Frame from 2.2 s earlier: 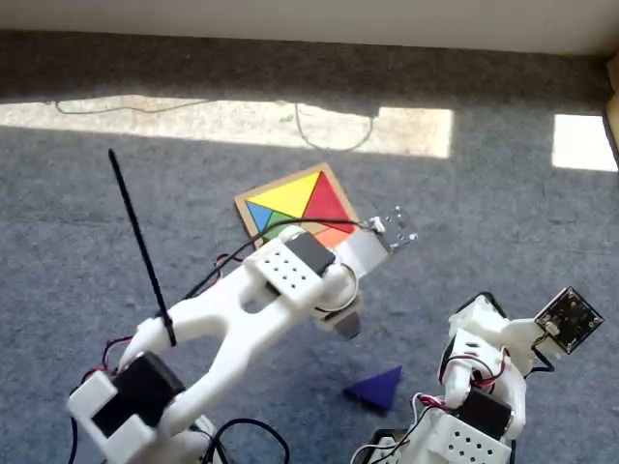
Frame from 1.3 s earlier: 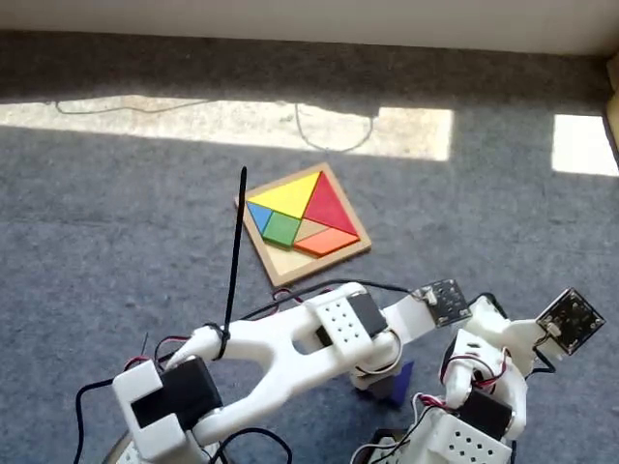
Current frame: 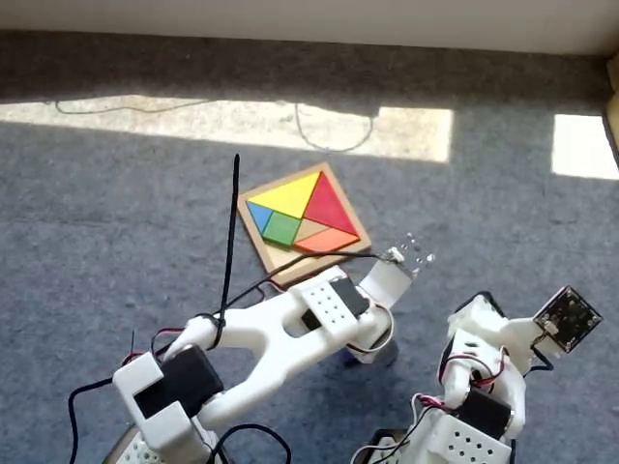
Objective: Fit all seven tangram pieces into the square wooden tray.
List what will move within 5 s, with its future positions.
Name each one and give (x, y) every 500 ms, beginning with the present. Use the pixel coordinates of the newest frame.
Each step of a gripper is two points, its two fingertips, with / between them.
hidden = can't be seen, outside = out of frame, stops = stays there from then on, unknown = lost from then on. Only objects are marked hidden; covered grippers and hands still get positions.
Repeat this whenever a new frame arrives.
purple triangle tangram piece: (359, 348) hidden hidden hidden hidden hidden hidden hidden hidden (168, 267) (183, 259)
left gripper: (384, 362)/(348, 335) (379, 364)/(348, 334) (372, 358)/(348, 334) (365, 351)/(348, 333) (347, 339)/(335, 325) (280, 302)/(267, 288) (214, 265)/(200, 251) (202, 271)/(188, 254) (190, 276)/(175, 257) (178, 282)/(162, 260) (191, 271)/(178, 253)

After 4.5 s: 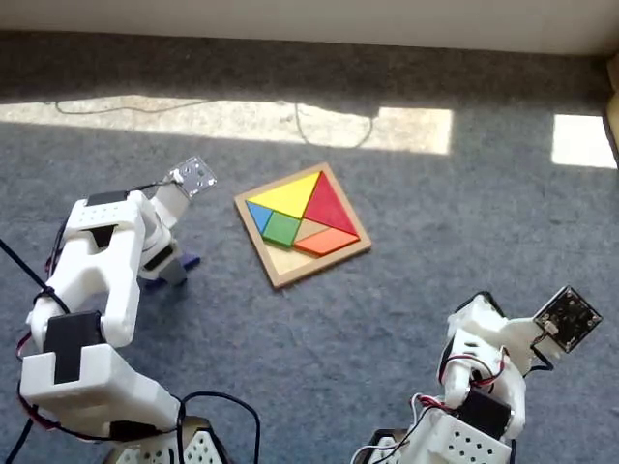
purple triangle tangram piece: (168, 267) (183, 259) (230, 241) (279, 232) (283, 233) (292, 234) (291, 233) (291, 233) (281, 265) stops
left gripper: (178, 282)/(162, 260) (191, 271)/(178, 253) (241, 246)/(227, 235) (284, 228)/(270, 222) (288, 224)/(274, 229) (311, 201)/(277, 234) (299, 192)/(264, 216) (304, 198)/(271, 223) (276, 239)/(264, 246) (282, 260)/(273, 265) (289, 267)/(279, 272)

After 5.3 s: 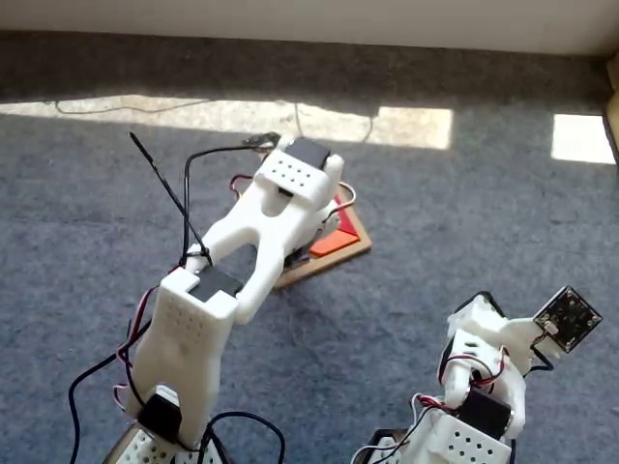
left gripper: (294, 261)/(282, 266) (287, 257)/(276, 261) (281, 252)/(270, 257) (278, 253)/(267, 258) (284, 256)/(274, 260) (290, 261)/(279, 266) (289, 264)/(278, 268) (285, 261)/(275, 266) (280, 259)/(270, 264) (270, 263)/(259, 266) (262, 264)/(250, 266)

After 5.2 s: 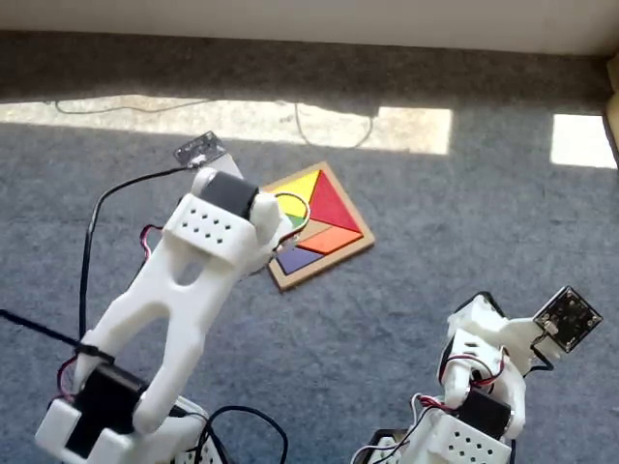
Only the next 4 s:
left gripper: (259, 263)/(248, 265) (261, 247)/(251, 248) (263, 231)/(254, 231) (238, 230)/(230, 229) (174, 252)/(165, 252) (160, 302)/(150, 302) (170, 339)/(158, 339) (171, 345)/(160, 345) (171, 345)/(160, 345)
right gripper: (474, 321)/(462, 315) (474, 321)/(462, 315) (474, 321)/(462, 315) (467, 322)/(455, 316) (449, 325)/(437, 320) (439, 343)/(427, 337) (436, 355)/(425, 349) stops

